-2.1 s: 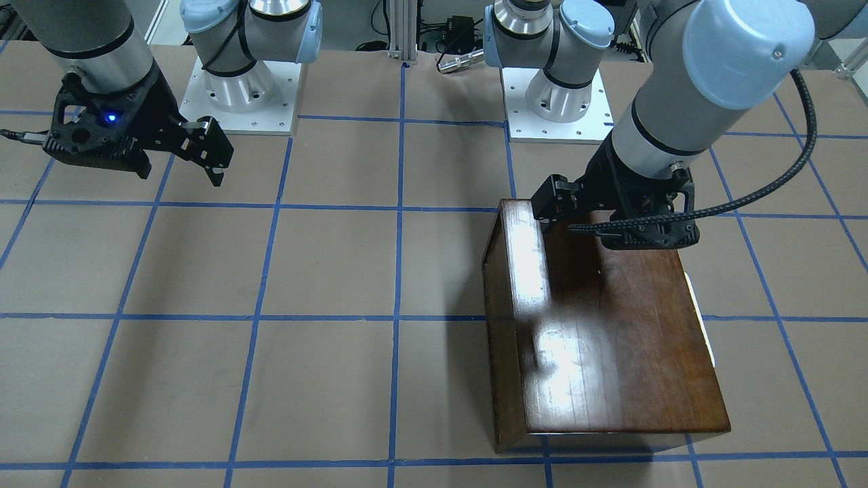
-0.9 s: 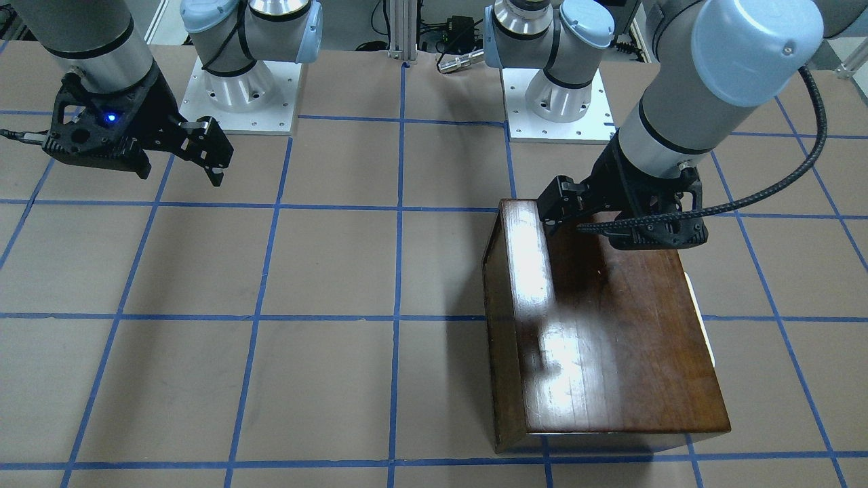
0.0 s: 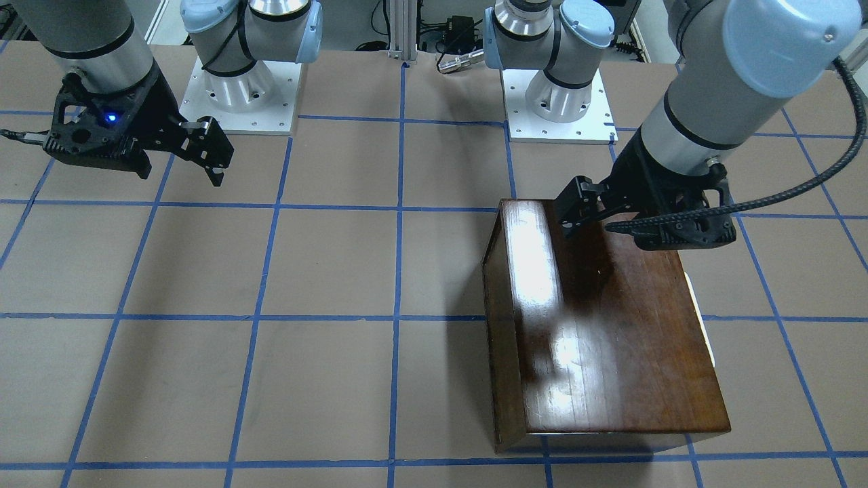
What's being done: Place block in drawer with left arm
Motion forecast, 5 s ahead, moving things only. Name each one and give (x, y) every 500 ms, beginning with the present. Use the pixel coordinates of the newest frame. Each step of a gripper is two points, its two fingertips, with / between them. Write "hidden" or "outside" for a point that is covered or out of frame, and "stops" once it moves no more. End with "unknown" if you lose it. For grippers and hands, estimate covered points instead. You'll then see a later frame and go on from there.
wooden drawer: (608, 323) (608, 323) (608, 323) (608, 323) (608, 323) (608, 323) (610, 323) (615, 323) (620, 323) (633, 323) (650, 323)
robot's left gripper: (634, 230)/(570, 232) (721, 239)/(659, 242) (792, 262)/(737, 257) (791, 297)/(740, 284) (761, 328)/(716, 314) (740, 335)/(698, 322) (726, 335)/(687, 322) (719, 336)/(681, 323) (728, 339)/(690, 324) (749, 344)/(711, 328) (768, 348)/(729, 331)

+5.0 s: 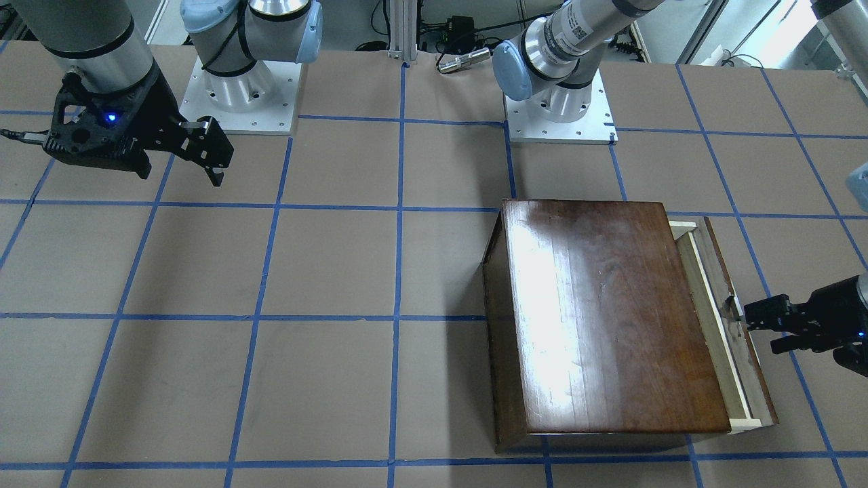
wooden drawer: (650, 323) (658, 323) (667, 323) (678, 323) (688, 324) stops
robot's left gripper: (768, 348)/(729, 331) (781, 352)/(741, 335) (791, 353)/(751, 336) (807, 359)/(766, 340) (818, 361)/(776, 342) (850, 359)/(803, 341) outside outside outside outside outside

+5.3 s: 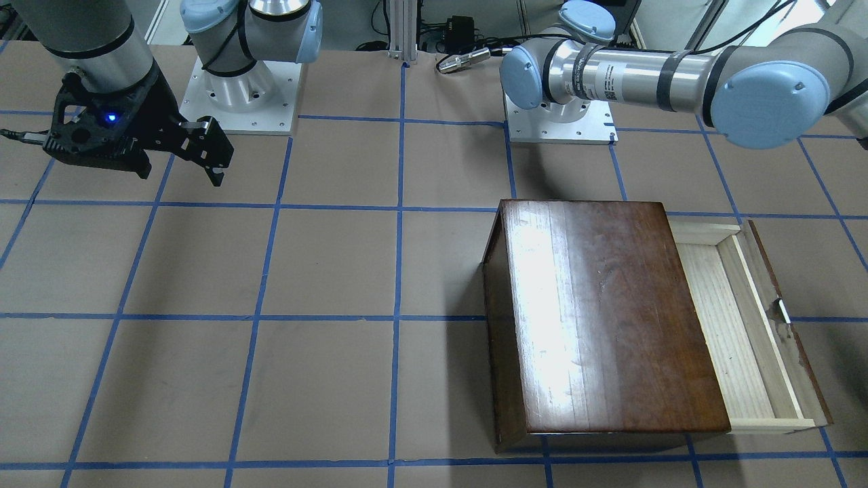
yellow block: hidden hidden hidden (859, 331) (807, 325) (770, 324) (738, 326) (721, 327) stops
robot's left gripper: outside outside outside outside/(852, 335) (797, 329)/(768, 333) (763, 337)/(735, 338) (748, 335)/(720, 336) (770, 326)/(720, 327) (786, 308)/(722, 307) (709, 253)/(640, 256) (646, 214)/(582, 216)

